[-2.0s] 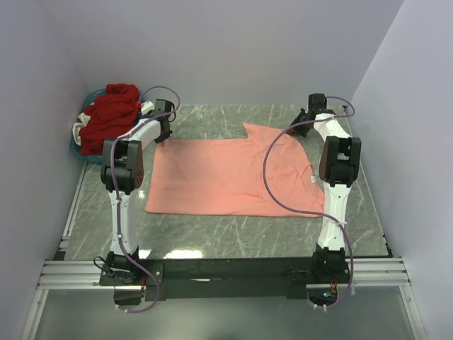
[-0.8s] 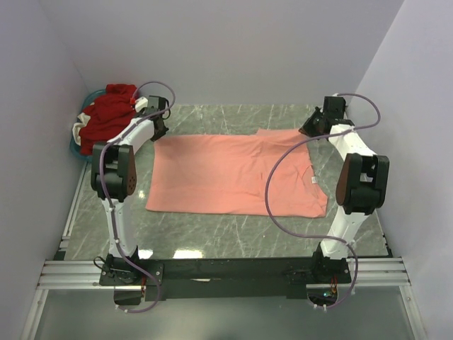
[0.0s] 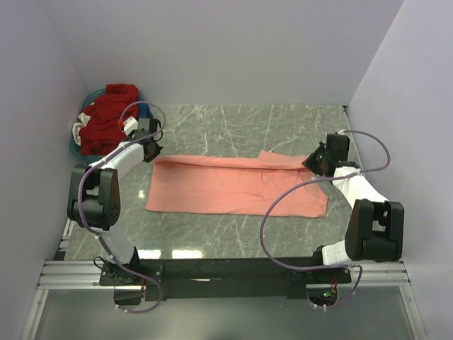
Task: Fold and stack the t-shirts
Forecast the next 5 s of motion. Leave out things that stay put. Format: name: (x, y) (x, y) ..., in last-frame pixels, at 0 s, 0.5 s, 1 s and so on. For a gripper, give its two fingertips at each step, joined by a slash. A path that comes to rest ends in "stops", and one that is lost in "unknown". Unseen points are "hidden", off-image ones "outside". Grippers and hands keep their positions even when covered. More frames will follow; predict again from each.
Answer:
robot's left gripper: (153, 154)/(153, 154) (151, 160)/(152, 160) (152, 163)/(152, 163) (145, 170)/(152, 163) (153, 166)/(159, 160) (155, 168)/(161, 162) (155, 168)/(161, 162) (155, 168)/(161, 163) (155, 172)/(160, 166) (155, 179)/(158, 175) (156, 178)/(159, 174)
robot's right gripper: (304, 163)/(304, 163) (306, 169)/(306, 169) (306, 179)/(306, 179) (302, 178)/(310, 185) (279, 152)/(289, 157) (261, 153)/(271, 156) (262, 160)/(269, 161) (267, 161)/(267, 161) (271, 164)/(271, 164) (272, 183)/(273, 183) (264, 196)/(270, 198)

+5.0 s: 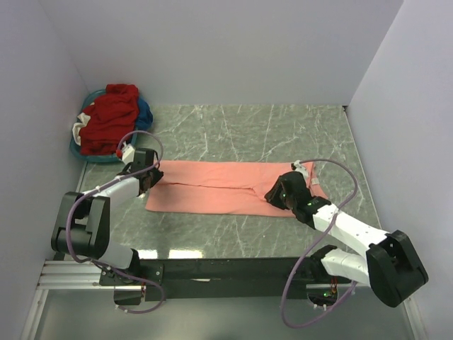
robot's left gripper: (155, 178)/(159, 174) (170, 172)/(177, 166) (236, 176)/(247, 175) (255, 198)/(267, 200) (259, 203)/(271, 206) (265, 204)/(268, 205) (266, 201)/(266, 201) (259, 202)/(259, 202) (255, 204)/(255, 204) stops
robot's right gripper: (265, 196)/(270, 198) (277, 178)/(284, 182) (302, 184)/(311, 191) (308, 189)/(316, 198) (306, 191)/(312, 197) (307, 193)/(308, 194) (308, 191)/(308, 191) (305, 195)/(305, 195) (300, 202)/(300, 202) (296, 210)/(296, 210) (293, 218)/(293, 218)

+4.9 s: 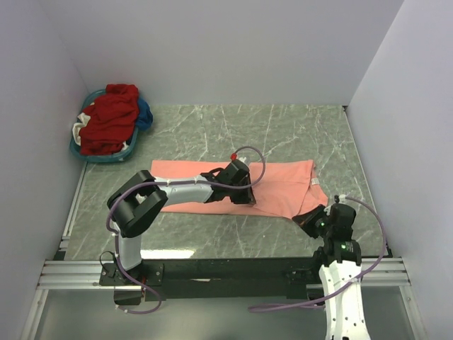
robot's left gripper: (254, 201)/(255, 201) (253, 201)/(255, 201) (251, 204)/(256, 203) (254, 207)/(255, 207) (252, 204)/(252, 204) (258, 197)/(259, 197) (252, 186)/(259, 184) (236, 177)/(245, 175) (226, 182)/(234, 181) (224, 180)/(234, 179) (269, 182)/(275, 183)
robot's right gripper: (293, 218)/(293, 218) (293, 220)/(293, 220) (294, 218)/(294, 218) (295, 216)/(295, 216) (298, 213)/(298, 213) (301, 204)/(301, 204) (303, 186)/(303, 186) (295, 171)/(304, 179) (274, 182)/(280, 185) (275, 163)/(283, 168) (284, 182)/(289, 185)

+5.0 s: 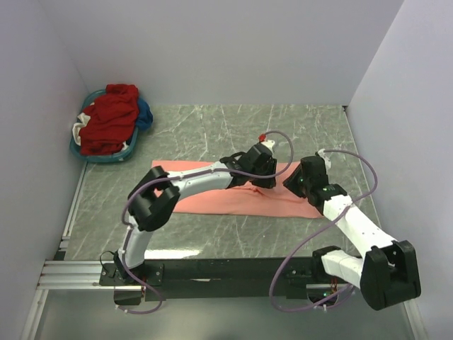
salmon pink t-shirt: (236, 188) (236, 188) (236, 185) (233, 180) (242, 189) (253, 198) (253, 198) (253, 198) (254, 195) (260, 185) (260, 185)
robot's left gripper: (268, 182)/(275, 183) (256, 186)/(265, 188) (211, 180)/(219, 179) (199, 199)/(206, 198) (241, 218)/(247, 218) (267, 220)/(274, 220) (257, 214)/(265, 214) (238, 237)/(246, 239) (244, 237)/(251, 238) (259, 224)/(266, 224) (257, 220)/(265, 220)
robot's right gripper: (284, 182)/(289, 185) (287, 192)/(292, 196) (285, 180)/(289, 184) (277, 155)/(282, 158) (268, 142)/(273, 144) (257, 144)/(263, 145) (264, 126)/(275, 128) (271, 161)/(282, 163) (266, 153)/(275, 154) (261, 140)/(271, 141) (266, 133)/(276, 135)

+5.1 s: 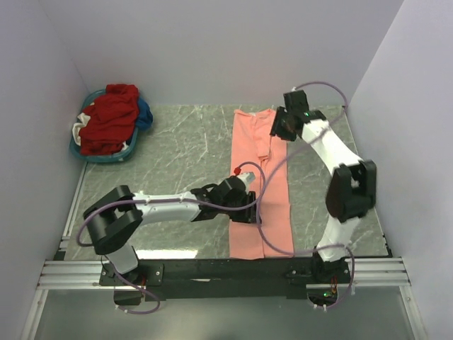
salmon pink t-shirt: (260, 185) (260, 185) (260, 185) (260, 185) (260, 185) (260, 185) (260, 185) (260, 185) (259, 184) (259, 180) (259, 173)
robot's left gripper: (253, 220)/(261, 221) (236, 224)/(245, 225) (222, 231)/(231, 231) (225, 237)/(234, 238) (229, 240)/(235, 241) (229, 243)/(235, 244) (228, 249)/(236, 251) (230, 252)/(233, 253) (228, 253)/(229, 253) (226, 252)/(227, 252) (235, 220)/(236, 220)
robot's right gripper: (272, 135)/(282, 138) (275, 188)/(284, 192) (277, 207)/(286, 212) (281, 218)/(290, 225) (284, 223)/(294, 230) (285, 236)/(295, 243) (284, 245)/(294, 253) (284, 251)/(293, 257) (278, 249)/(279, 250) (277, 245)/(277, 246) (279, 214)/(280, 214)

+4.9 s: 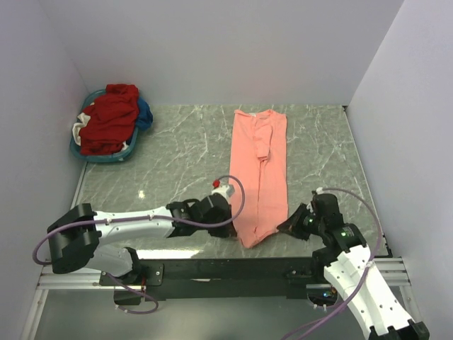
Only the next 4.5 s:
salmon pink t-shirt: (259, 176) (260, 164) (260, 157) (260, 156) (260, 156) (259, 156) (251, 162) (234, 179) (234, 182) (234, 183)
robot's left gripper: (235, 233)/(236, 233) (234, 182)/(235, 182) (238, 161)/(238, 161) (234, 154)/(236, 153) (226, 149)/(233, 147) (245, 166)/(248, 166) (229, 192)/(230, 191) (214, 208)/(215, 208) (217, 189)/(219, 189) (221, 186)/(223, 186)
robot's right gripper: (278, 228)/(278, 228) (280, 183)/(280, 183) (283, 170)/(284, 170) (281, 162)/(282, 162) (284, 151)/(289, 156) (273, 156)/(279, 160) (260, 170)/(266, 173) (236, 199)/(243, 199) (245, 182)/(252, 183) (258, 187)/(264, 189)

